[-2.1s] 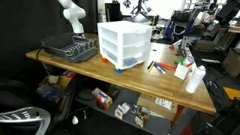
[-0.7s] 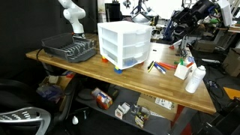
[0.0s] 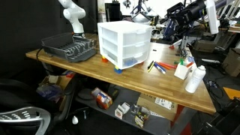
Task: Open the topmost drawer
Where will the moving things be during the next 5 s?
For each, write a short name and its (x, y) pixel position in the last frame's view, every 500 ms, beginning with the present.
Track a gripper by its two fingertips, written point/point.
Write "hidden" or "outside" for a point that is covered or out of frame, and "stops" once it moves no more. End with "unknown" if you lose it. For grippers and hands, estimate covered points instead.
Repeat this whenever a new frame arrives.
gripper: (168, 35)/(161, 24) (167, 35)/(160, 23) (163, 36)/(156, 22) (163, 35)/(157, 21) (160, 36)/(154, 22) (146, 40)/(141, 27) (156, 32)/(153, 20) (145, 40)/(141, 27) (147, 41)/(143, 27) (144, 45)/(140, 31) (142, 43)/(139, 31)

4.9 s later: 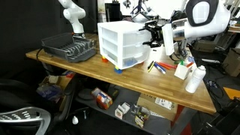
translucent plastic top drawer: (125, 34) (125, 34) (124, 34) (124, 34) (123, 34) (123, 34) (125, 34) (127, 35) (131, 36) (133, 37) (133, 37)
gripper: (142, 44)/(139, 31) (142, 38)/(139, 29) (139, 34)/(138, 31) (139, 34)/(138, 31) (138, 35)/(137, 32) (138, 35)/(137, 32) (140, 36)/(139, 32) (144, 37)/(143, 34) (148, 41)/(147, 37) (151, 40)/(149, 36) (151, 39)/(150, 36)

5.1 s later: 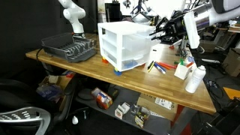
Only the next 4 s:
translucent plastic top drawer: (134, 38) (135, 38) (136, 39) (138, 39) stops
gripper: (151, 39)/(150, 36) (154, 40)/(152, 36) (156, 41)/(154, 37) (157, 42)/(155, 38) (162, 46)/(156, 35) (168, 41)/(160, 24) (178, 37)/(169, 19) (186, 44)/(175, 28) (186, 44)/(175, 28)

